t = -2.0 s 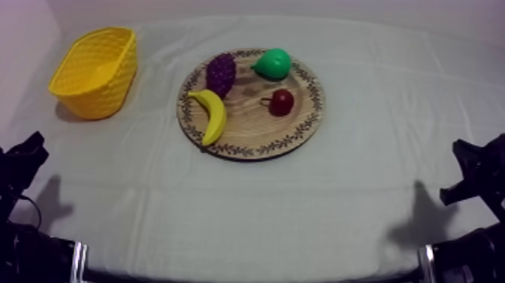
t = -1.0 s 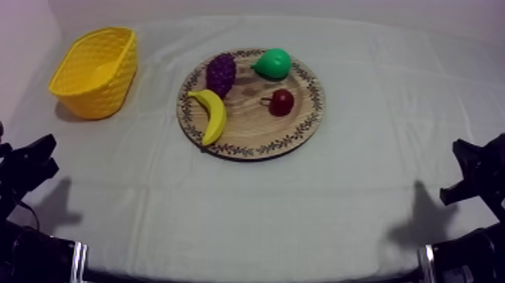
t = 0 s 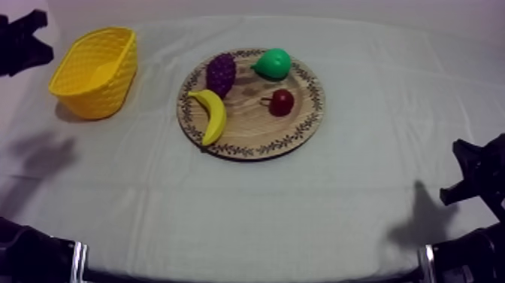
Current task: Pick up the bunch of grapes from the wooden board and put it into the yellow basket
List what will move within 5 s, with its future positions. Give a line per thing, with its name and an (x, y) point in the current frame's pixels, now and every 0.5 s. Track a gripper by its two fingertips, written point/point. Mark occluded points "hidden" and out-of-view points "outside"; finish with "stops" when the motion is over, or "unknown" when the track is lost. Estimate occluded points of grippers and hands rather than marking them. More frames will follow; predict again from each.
purple bunch of grapes: (221, 76) (221, 76) (221, 76) (221, 76) (221, 76) (221, 76) (221, 76) (221, 76) (220, 76) (219, 76) (213, 51)
robot's left gripper: (44, 64)/(44, 64) (104, 25)/(104, 25) (191, 20)/(191, 20) (208, 26)/(217, 25) (201, 27)/(240, 27) (187, 37)/(233, 37) (193, 55)/(236, 58) (202, 67)/(243, 70) (205, 74)/(243, 77) (205, 78)/(235, 80) (197, 53)/(231, 56)

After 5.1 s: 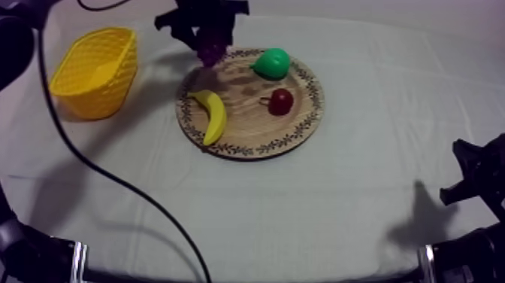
purple bunch of grapes: (211, 44) (193, 36) (145, 22) (92, 19) (75, 32) (81, 53) (88, 74) (90, 82) stops
robot's left gripper: (193, 47)/(228, 49) (174, 38)/(210, 38) (125, 28)/(159, 23) (70, 29)/(101, 20) (61, 40)/(91, 32) (82, 69)/(110, 63) (79, 74)/(117, 66) (65, 62)/(107, 52) (43, 59)/(73, 51) (31, 96)/(41, 95) (36, 134)/(37, 134)

